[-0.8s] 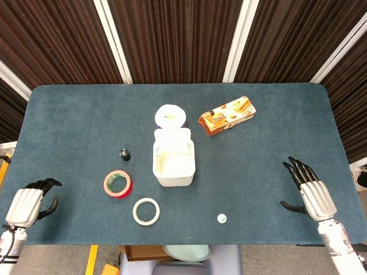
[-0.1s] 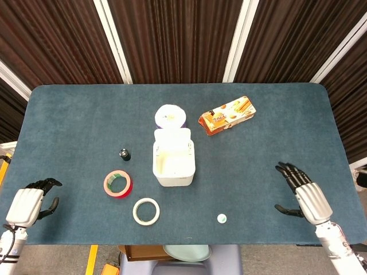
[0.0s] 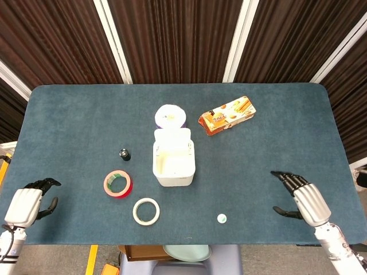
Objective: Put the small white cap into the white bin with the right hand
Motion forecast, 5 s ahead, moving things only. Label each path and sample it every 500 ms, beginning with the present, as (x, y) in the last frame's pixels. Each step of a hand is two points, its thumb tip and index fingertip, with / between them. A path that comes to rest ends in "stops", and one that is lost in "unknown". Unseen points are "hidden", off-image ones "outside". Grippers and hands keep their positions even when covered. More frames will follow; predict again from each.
small white cap: (222, 218) (222, 218) (222, 218) (222, 218) (222, 218) (222, 218) (223, 219) (224, 220) (225, 217) (223, 205) (206, 179)
right hand: (274, 207)/(271, 172) (257, 214)/(250, 192) (241, 219)/(232, 205) (234, 223)/(225, 211) (231, 225)/(223, 214) (229, 226)/(220, 214) (229, 228)/(219, 216) (229, 227)/(219, 216) (229, 224)/(221, 214) (226, 211)/(220, 200) (208, 184)/(202, 173)

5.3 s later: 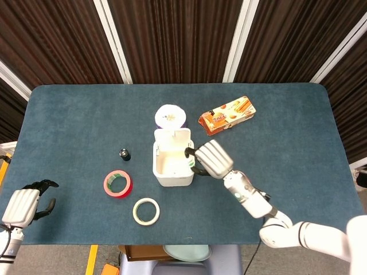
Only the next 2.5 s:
small white cap: (190, 163) (181, 156) hidden hidden hidden hidden
right hand: (192, 168)/(187, 156) (185, 165)/(177, 145) (212, 171)/(203, 145) (263, 182)/(263, 156) (287, 191)/(289, 155) (288, 192)/(291, 155)

